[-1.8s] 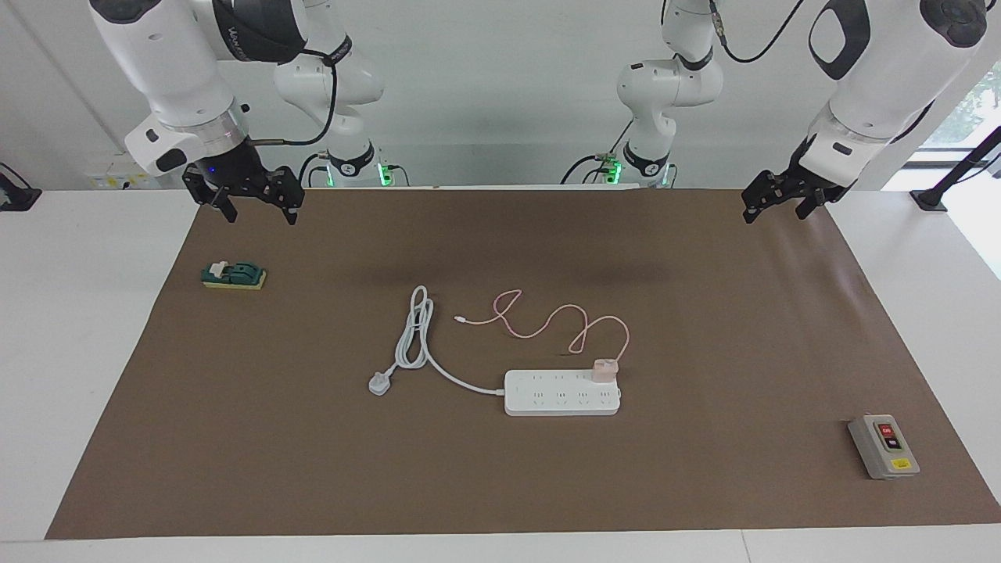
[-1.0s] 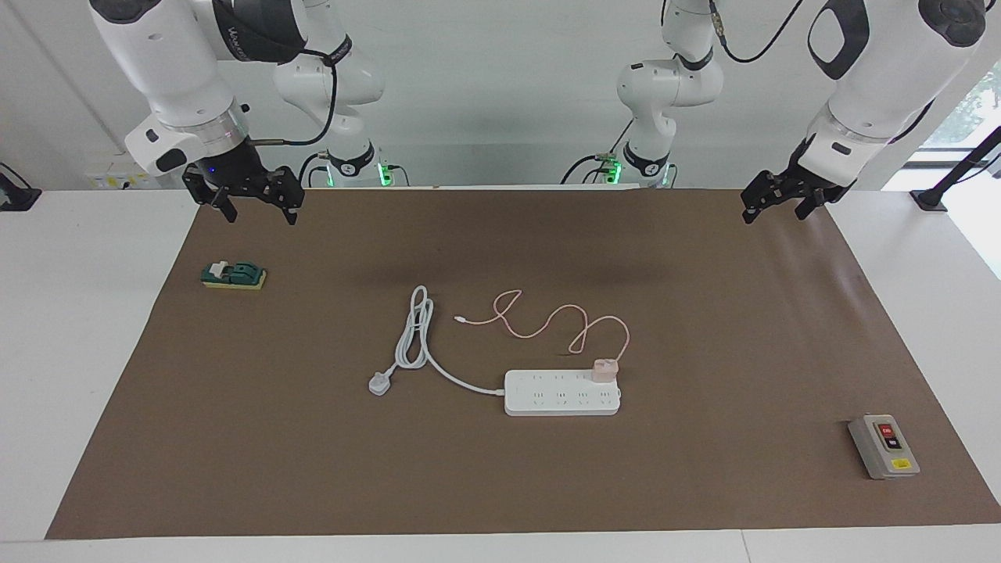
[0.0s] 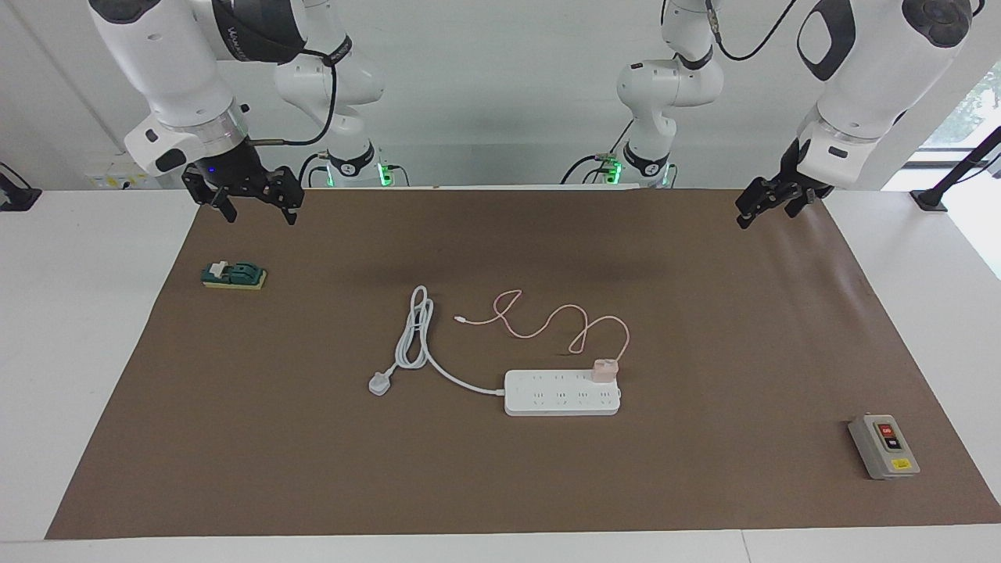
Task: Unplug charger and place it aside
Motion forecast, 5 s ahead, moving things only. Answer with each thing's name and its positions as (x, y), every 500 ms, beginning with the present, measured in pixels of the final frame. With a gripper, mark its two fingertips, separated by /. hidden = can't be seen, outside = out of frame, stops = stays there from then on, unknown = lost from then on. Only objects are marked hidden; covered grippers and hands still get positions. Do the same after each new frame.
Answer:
robot's left gripper: (745, 223)/(790, 213) (750, 240)/(778, 215) (730, 303)/(722, 262) (716, 360)/(699, 318) (670, 392)/(654, 351) (639, 393)/(628, 352) (624, 392)/(614, 351) (616, 393)/(606, 353) stops
robot's right gripper: (235, 217)/(291, 220) (233, 217)/(286, 224) (244, 209)/(286, 232) (250, 206)/(282, 236) (286, 217)/(305, 249) (347, 224)/(353, 262) (416, 272)/(411, 316) (461, 314)/(457, 356) (505, 340)/(508, 384) (516, 357)/(521, 400) (530, 361)/(537, 403)

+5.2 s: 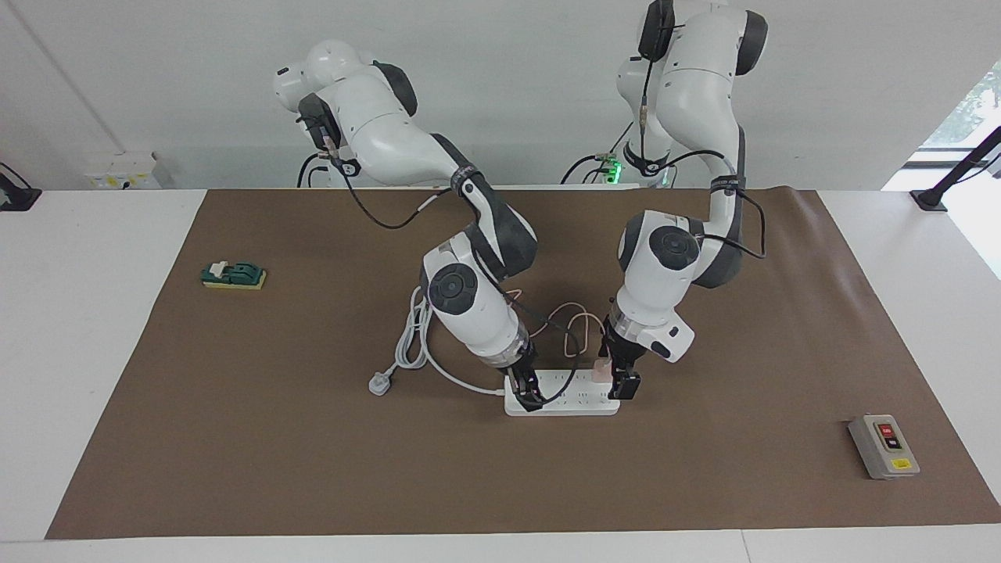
pink charger: (605, 371) (605, 371) (605, 371) (605, 371) (605, 371) (605, 371) (605, 371) (605, 371) (605, 369) (659, 346) (765, 314)
robot's left gripper: (615, 397)/(606, 358) (616, 398)/(606, 359) (616, 398)/(606, 360) (616, 399)/(606, 362) (616, 399)/(606, 363) (612, 395)/(606, 370) (609, 384)/(605, 371) (609, 384)/(606, 371) (609, 384)/(606, 370) (665, 359)/(661, 345) (770, 326)/(767, 312)

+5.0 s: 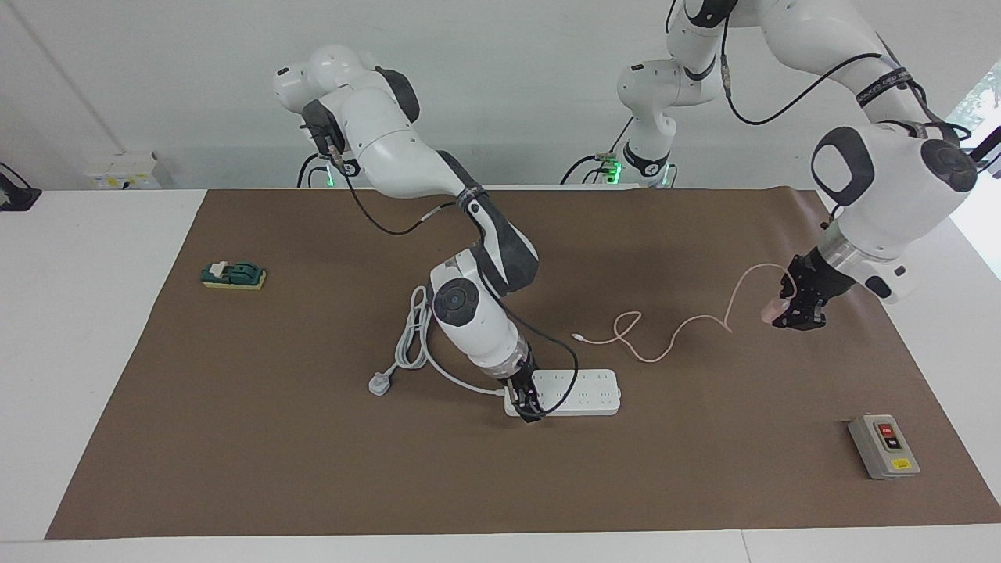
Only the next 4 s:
pink charger: (776, 311) (773, 305) (729, 316) (712, 321) stops
robot's left gripper: (779, 324)/(777, 310) (775, 316)/(777, 303) (758, 321)/(768, 289) (763, 303)/(785, 276) (748, 244)/(782, 226) (743, 230)/(785, 221) stops
robot's right gripper: (534, 374)/(540, 414) (525, 353)/(532, 396) (461, 328)/(476, 369) (349, 268)/(387, 291) (241, 222)/(294, 231) (228, 211)/(282, 219) (230, 207)/(284, 213) stops

